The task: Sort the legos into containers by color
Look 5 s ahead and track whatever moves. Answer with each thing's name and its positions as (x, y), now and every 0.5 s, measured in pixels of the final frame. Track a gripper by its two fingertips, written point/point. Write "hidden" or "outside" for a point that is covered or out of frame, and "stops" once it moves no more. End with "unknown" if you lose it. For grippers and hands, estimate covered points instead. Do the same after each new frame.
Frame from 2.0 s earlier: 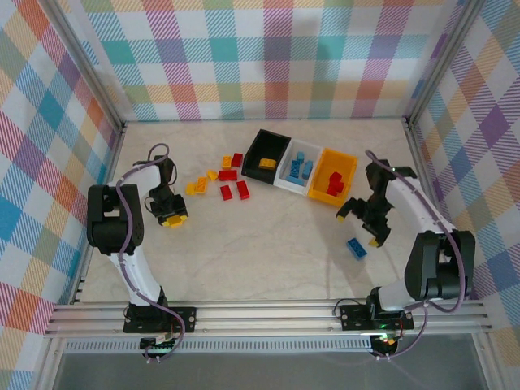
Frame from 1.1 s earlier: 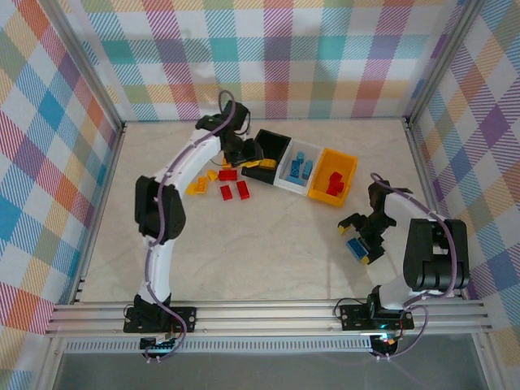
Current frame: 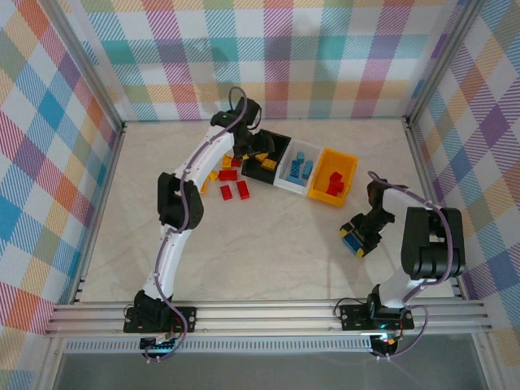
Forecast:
blue lego brick: (352, 242) (356, 200) (330, 167) (313, 157) (303, 162) (301, 162) (301, 162) (301, 162) (301, 162) hidden hidden
long yellow lego brick: (201, 185) (201, 185) (201, 185) (201, 185) (201, 185) (201, 185) (202, 186) (201, 187) (203, 179) (234, 171) (264, 165)
robot's left gripper: (249, 156)/(269, 151) (188, 167)/(211, 158) (178, 186)/(201, 177) (176, 193)/(198, 183) (185, 182)/(204, 175) (197, 180)/(211, 177) (198, 186)/(212, 183) (198, 194)/(208, 192) (202, 187)/(208, 185) (249, 152)/(256, 151) (258, 160)/(273, 157)
robot's right gripper: (345, 238)/(356, 251) (347, 193)/(358, 207) (325, 158)/(335, 170) (299, 144)/(312, 157) (294, 145)/(309, 158) (296, 144)/(312, 157) (296, 151)/(312, 164) (290, 160)/(306, 172) (293, 159)/(315, 175) (290, 158)/(309, 173) (279, 172)/(302, 180)

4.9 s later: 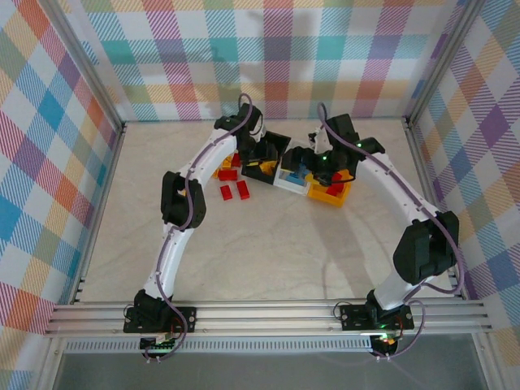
long red lego brick: (243, 190) (243, 190) (243, 190) (246, 190) hidden hidden (336, 182) (331, 183) stops
robot's left gripper: (258, 162)/(272, 160) (210, 155)/(232, 150) (177, 213)/(200, 206) (174, 214)/(197, 205) (174, 214)/(197, 205) (193, 212)/(215, 206) (208, 193)/(229, 188) (216, 197)/(233, 194) (216, 199)/(229, 197) (213, 185)/(232, 184) (216, 186)/(232, 186)
robot's right gripper: (282, 168)/(304, 178) (249, 196)/(272, 192) (237, 195)/(256, 189) (243, 197)/(255, 192) (246, 195)/(253, 192) (260, 205)/(268, 202) (327, 187)/(335, 189) (324, 179)/(337, 184) (326, 180)/(341, 186) (323, 189)/(338, 197) (322, 186)/(337, 193)

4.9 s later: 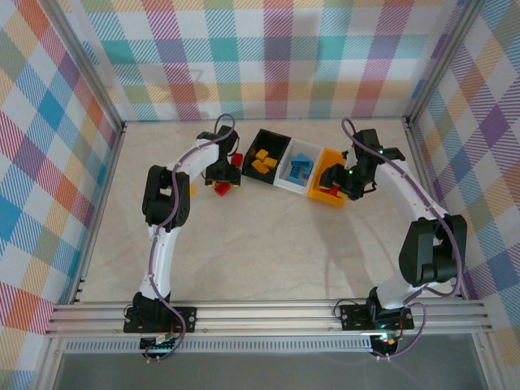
red lego brick: (223, 188) (229, 192) (246, 187) (300, 173) (324, 176) stops
rounded yellow lego brick: (188, 191) (188, 191) (188, 191) (188, 191) (188, 191) (188, 191) (188, 191) (188, 191) (187, 191) (187, 192) (214, 171)
robot's left gripper: (216, 185)/(233, 186) (218, 193)/(227, 193) (239, 190)/(247, 189) (314, 169)/(321, 167) (324, 171)/(337, 166) (244, 165)/(264, 162) (182, 193)/(203, 188) (174, 193)/(194, 190) (178, 193)/(195, 191) (183, 192)/(191, 191) (208, 175)/(216, 171)
robot's right gripper: (323, 186)/(338, 193) (321, 186)/(336, 193) (325, 189)/(340, 196) (334, 175)/(348, 182) (333, 172)/(355, 183) (308, 168)/(330, 178) (255, 172)/(278, 176) (255, 182)/(278, 185) (256, 184)/(278, 187) (256, 183)/(278, 186) (284, 173)/(308, 181)

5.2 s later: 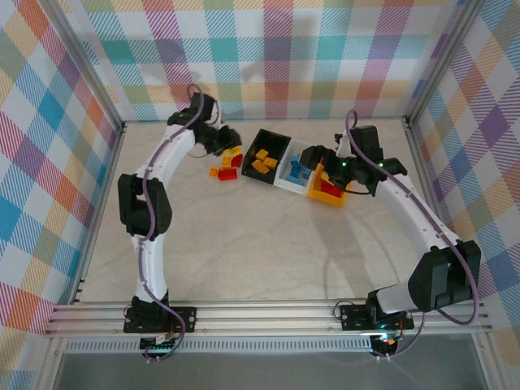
rounded yellow lego brick: (236, 149) (271, 157) (269, 160) (269, 160) (269, 160) (269, 160) (269, 160) (269, 160) (269, 160) hidden (269, 160)
small yellow lego brick: (214, 172) (214, 172) (214, 172) (214, 172) (214, 172) (212, 173) (210, 173) hidden (207, 174) (217, 168) (242, 156)
robot's left gripper: (233, 150)/(240, 146) (263, 156)/(276, 151) (223, 140)/(243, 135) (193, 164)/(212, 161) (201, 170)/(219, 167) (207, 170)/(221, 169) (203, 183)/(214, 182) (198, 175)/(213, 174) (202, 173)/(212, 173) (206, 178)/(214, 176) (245, 147)/(254, 145)
robot's right gripper: (300, 162)/(320, 175) (298, 161)/(319, 172) (272, 169)/(296, 177) (268, 172)/(291, 179) (267, 175)/(290, 183) (265, 174)/(288, 182) (261, 174)/(284, 183) (261, 179)/(283, 187) (258, 174)/(281, 182) (265, 175)/(288, 184) (280, 175)/(303, 185)

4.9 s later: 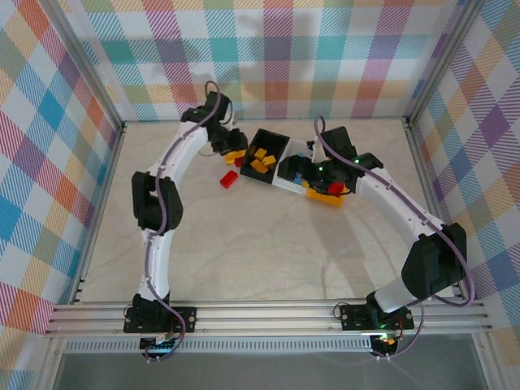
small yellow lego brick: (239, 154) (256, 164) (256, 164) (256, 164) (256, 164) (256, 164) (256, 164) hidden (256, 164) hidden hidden
long red lego brick: (228, 179) (228, 179) (228, 179) (228, 179) (228, 180) (226, 183) (233, 189) (251, 198) (297, 178) (322, 178) (333, 181)
robot's left gripper: (236, 151)/(245, 149) (250, 152)/(265, 148) (215, 168)/(235, 171) (214, 180)/(232, 184) (220, 182)/(234, 185) (224, 181)/(231, 183) (227, 198)/(235, 197) (252, 206)/(258, 206) (289, 182)/(295, 182) (326, 178)/(340, 177) (310, 171)/(327, 173)
robot's right gripper: (280, 174)/(302, 184) (281, 175)/(303, 185) (277, 177)/(298, 187) (278, 181)/(300, 190) (278, 183)/(301, 192) (276, 179)/(298, 188) (269, 176)/(287, 186) (249, 180)/(266, 190) (310, 161)/(330, 175) (317, 160)/(339, 171) (314, 164)/(335, 175)

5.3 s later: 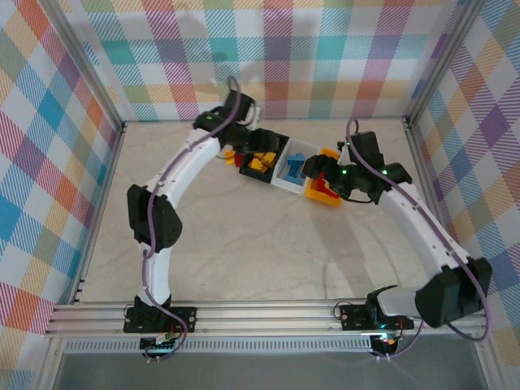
red lego brick: (239, 160) (239, 160) (238, 159) (232, 176) (224, 205) (223, 235) (223, 235) (224, 235) (227, 232) (247, 219) (269, 206)
robot's left gripper: (255, 148)/(273, 147) (219, 150)/(237, 146) (220, 158)/(238, 154) (215, 170)/(232, 166) (207, 213)/(226, 211) (164, 195)/(187, 183) (155, 213)/(179, 201) (156, 216)/(180, 203) (155, 216)/(180, 204) (155, 216)/(180, 204) (180, 194)/(203, 183)
robot's right gripper: (305, 171)/(325, 184) (294, 168)/(312, 182) (286, 164)/(304, 178) (282, 164)/(299, 178) (267, 177)/(286, 188) (238, 199)/(261, 203) (220, 239)/(238, 223) (219, 240)/(236, 223) (222, 236)/(235, 223) (232, 232)/(242, 222) (294, 173)/(308, 172)

